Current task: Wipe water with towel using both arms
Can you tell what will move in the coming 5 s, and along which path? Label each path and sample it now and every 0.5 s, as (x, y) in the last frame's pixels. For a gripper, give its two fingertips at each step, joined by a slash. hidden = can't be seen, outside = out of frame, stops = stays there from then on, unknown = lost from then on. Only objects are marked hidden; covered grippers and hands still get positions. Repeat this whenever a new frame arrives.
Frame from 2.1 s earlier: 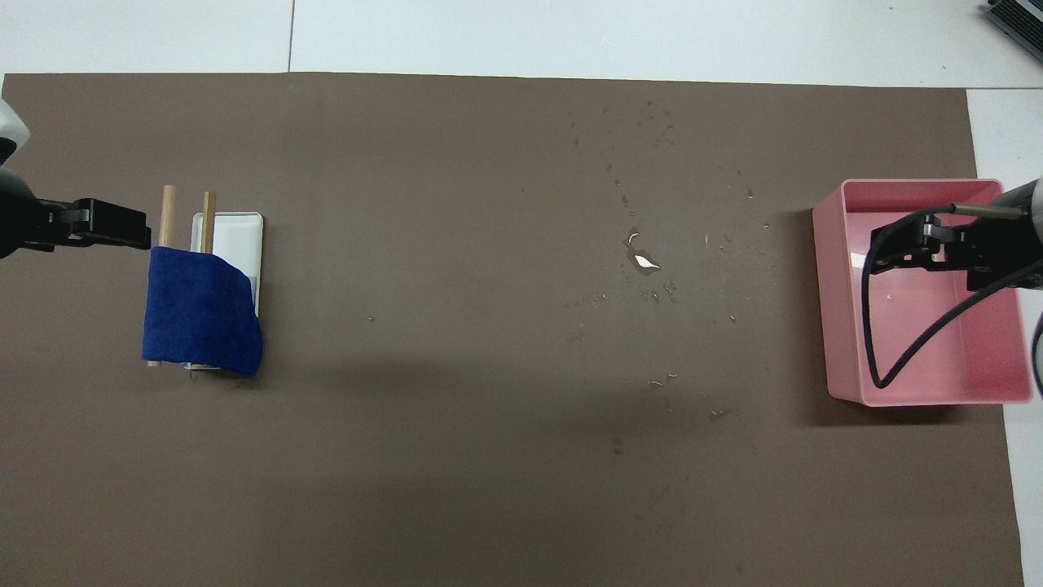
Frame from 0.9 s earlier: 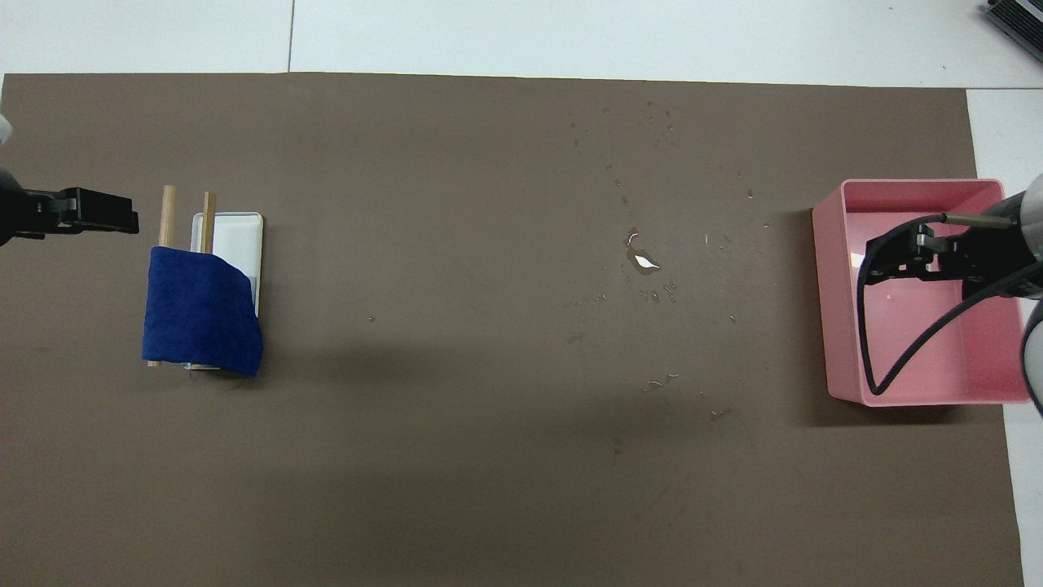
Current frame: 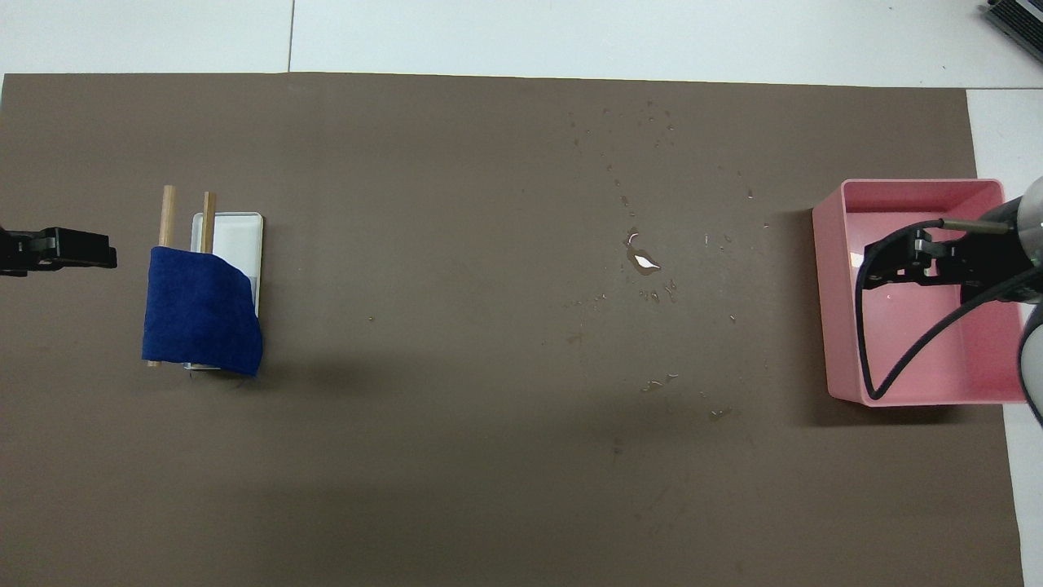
robot's left gripper: (103, 255)/(18, 264) (145, 271)/(68, 277) (181, 306)/(111, 309) (182, 315)/(129, 317) (169, 316)/(144, 317) (163, 316)/(147, 316) (166, 308)/(129, 309) (173, 305)/(119, 307) (165, 305)/(136, 306) (167, 307)/(144, 308) (153, 305)/(148, 305)

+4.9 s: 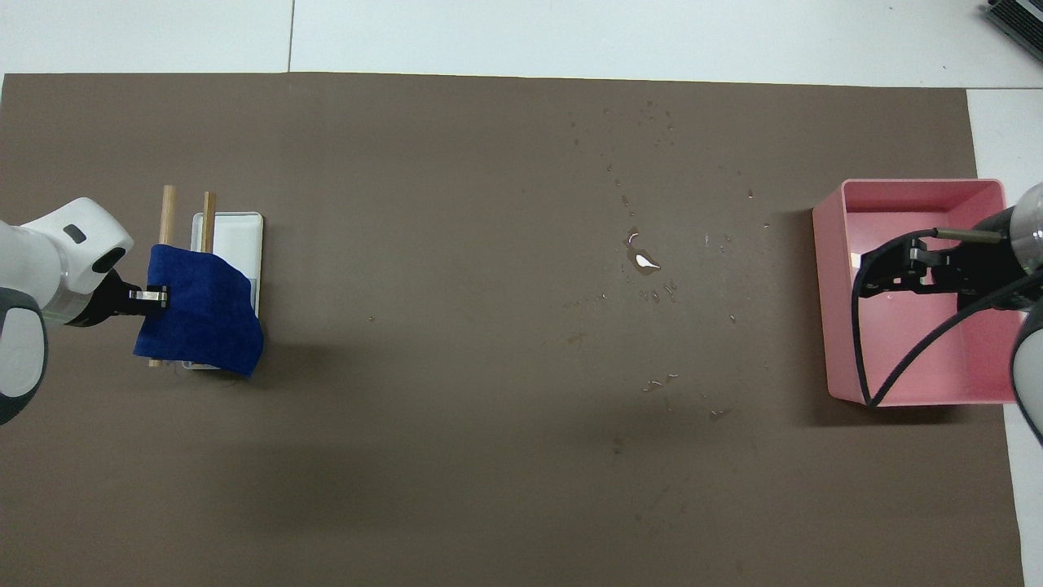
blue towel: (200, 310) (197, 306) (234, 296) (331, 293) (472, 295) (558, 286) (595, 286) (604, 283) (608, 279) (609, 278) (612, 256)
robot's left gripper: (153, 305)/(147, 305) (150, 297)/(144, 297) (201, 274)/(196, 276) (310, 268)/(306, 271) (448, 263)/(444, 268) (533, 262)/(530, 268) (587, 263)/(586, 269) (595, 253)/(594, 259) (602, 243)/(602, 249) (606, 245)/(605, 252) (609, 228)/(604, 273)
robot's right gripper: (957, 303)/(865, 288) (957, 303)/(865, 289) (943, 292)/(851, 273) (844, 301)/(773, 249) (723, 296)/(688, 214) (639, 297)/(626, 210) (632, 321)/(625, 236) (647, 337)/(639, 253) (632, 319)/(632, 239) (624, 284)/(626, 262) (625, 262)/(625, 249)

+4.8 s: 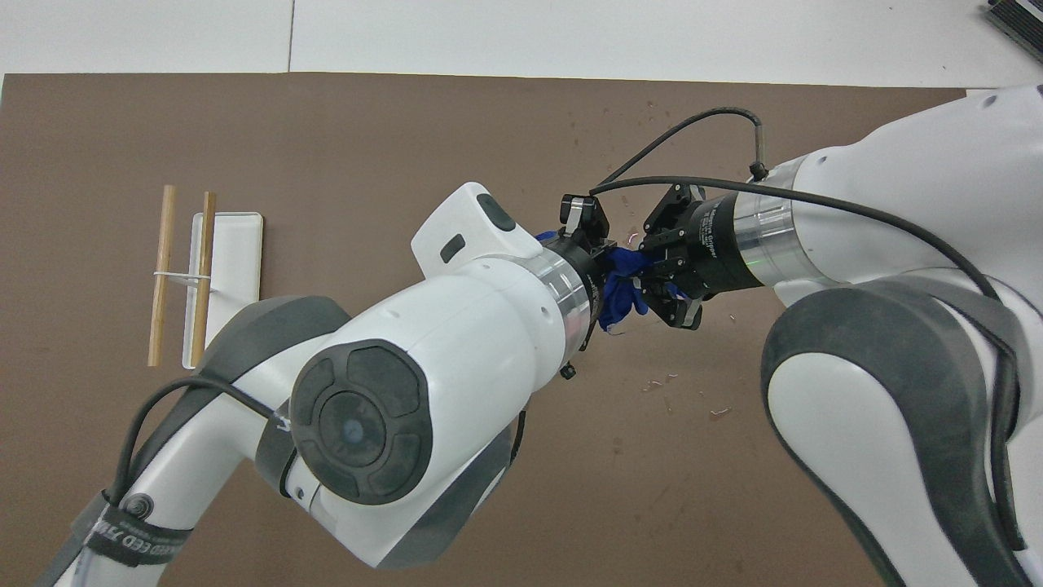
blue towel: (610, 279) (615, 225) (617, 159) (618, 140) (619, 186) (633, 232) (647, 270) (651, 310) (648, 360) (652, 393) (737, 364)
robot's left gripper: (606, 243)/(605, 255) (602, 220)/(583, 299) (458, 234)/(402, 293) (266, 245)/(189, 278) (173, 261)/(84, 271) (141, 270)/(48, 275) (91, 283)/outside (104, 272)/(13, 273) (110, 273)/(20, 274) (127, 269)/(38, 269) (128, 268)/(40, 268)
robot's right gripper: (625, 276)/(625, 264) (636, 220)/(637, 208) (638, 147)/(638, 136) (652, 104)/(651, 94) (633, 193)/(631, 184) (651, 260)/(647, 252) (669, 301)/(665, 294) (669, 348)/(664, 341) (668, 396)/(663, 390) (673, 425)/(666, 418) (756, 363)/(749, 355)

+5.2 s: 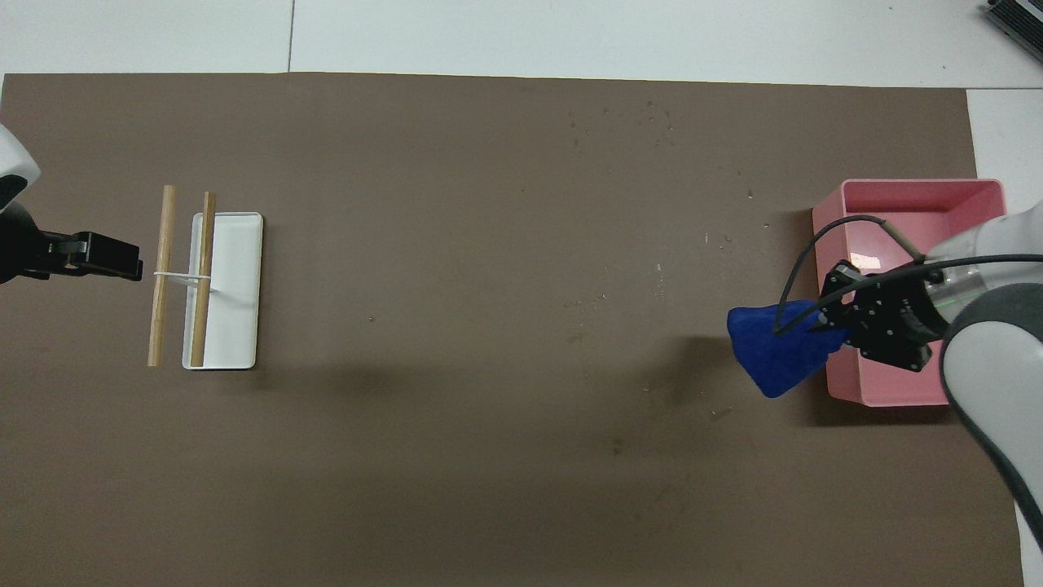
blue towel: (782, 344) (912, 315) (906, 313) (897, 322) (894, 335) stops
robot's right gripper: (818, 340)/(810, 331) (959, 301)/(949, 295) (960, 298)/(950, 294) (913, 322)/(904, 319) (928, 357)/(900, 347) (992, 326)/(924, 304) outside/(977, 252) (992, 267)/(898, 252) (1016, 259)/(920, 242) (1034, 281)/(935, 266) (1034, 287)/(937, 270)

